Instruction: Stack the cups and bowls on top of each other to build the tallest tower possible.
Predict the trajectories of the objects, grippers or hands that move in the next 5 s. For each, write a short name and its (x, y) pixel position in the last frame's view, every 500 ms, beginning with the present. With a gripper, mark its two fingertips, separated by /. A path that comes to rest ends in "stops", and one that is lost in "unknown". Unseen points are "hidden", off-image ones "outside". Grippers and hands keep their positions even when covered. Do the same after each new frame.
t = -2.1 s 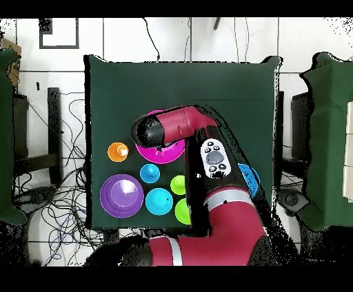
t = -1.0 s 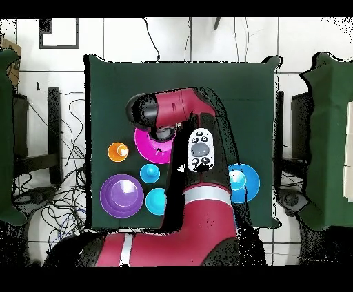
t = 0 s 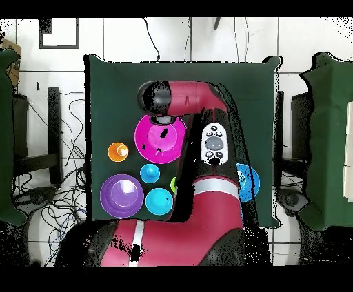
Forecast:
gripper: (168, 109)/(178, 110) (170, 102)/(181, 104) (134, 101)/(146, 104) (103, 110)/(114, 116) (107, 120)/(117, 126) (112, 130)/(122, 135) (111, 140)/(120, 145) (121, 140)/(130, 146) (133, 137)/(142, 144) (130, 137)/(138, 144) (115, 134)/(123, 141)

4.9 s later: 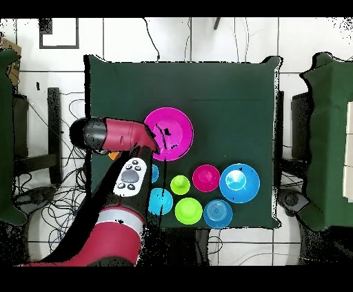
small orange cup: (118, 151) hidden hidden (118, 151) (118, 151) hidden hidden hidden hidden hidden (114, 140)
gripper: (119, 135)/(128, 142) (102, 132)/(111, 138) (96, 135)/(105, 142) (96, 140)/(104, 146) (96, 139)/(104, 145) (101, 142)/(109, 149) (109, 145)/(117, 152) (111, 141)/(119, 147) (113, 142)/(121, 148) (111, 141)/(119, 148) (104, 142)/(113, 149)

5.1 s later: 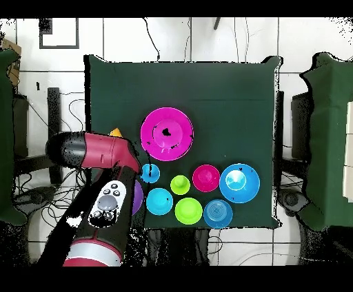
gripper: (103, 142)/(112, 149) (108, 142)/(116, 149) (126, 147)/(133, 154) (135, 150)/(140, 157) (123, 139)/(128, 146) (109, 122)/(113, 130) (112, 117)/(115, 124) (109, 123)/(113, 130) (91, 126)/(94, 134) (90, 128)/(92, 137) (103, 132)/(104, 141)

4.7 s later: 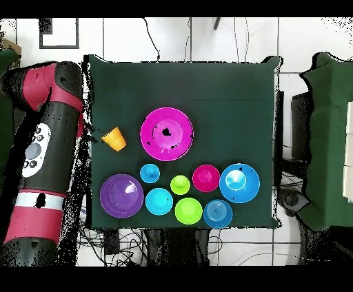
small orange cup: (115, 139) (115, 139) (115, 139) (115, 139) (114, 139) (112, 139) (109, 139) (106, 140) stops
gripper: (96, 130)/(99, 139) (105, 133)/(106, 141) (110, 131)/(112, 139) (114, 133)/(116, 141) (116, 133)/(118, 141) (109, 128)/(112, 135) (104, 126)/(107, 134) (99, 130)/(102, 137) (95, 131)/(97, 139) (94, 131)/(97, 140) (96, 129)/(99, 138)

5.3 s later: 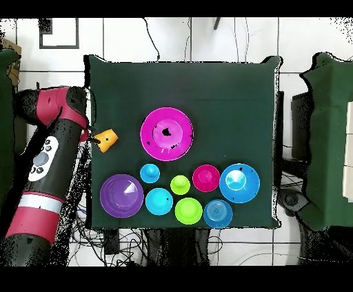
small orange cup: (105, 140) (105, 141) (105, 143) (106, 144) (107, 144) (108, 145) (112, 145) (117, 143) (121, 142) stops
gripper: (96, 131)/(99, 139) (94, 135)/(97, 144) (94, 136)/(97, 145) (94, 136)/(97, 144) (95, 137)/(98, 146) (98, 139)/(101, 148) (101, 139)/(104, 148) (107, 137)/(111, 146) (113, 136)/(118, 145) (111, 140)/(115, 148) (109, 148)/(112, 158)

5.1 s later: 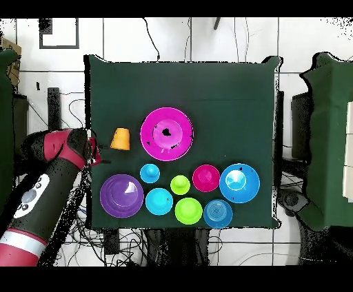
gripper: (109, 149)/(111, 158) (109, 147)/(110, 157) (111, 144)/(112, 154) (112, 141)/(112, 151) (108, 129)/(108, 139) (111, 116)/(110, 127) (121, 123)/(121, 134) (129, 133)/(128, 145) (131, 137)/(130, 148) (130, 132)/(130, 142) (122, 108)/(126, 118)

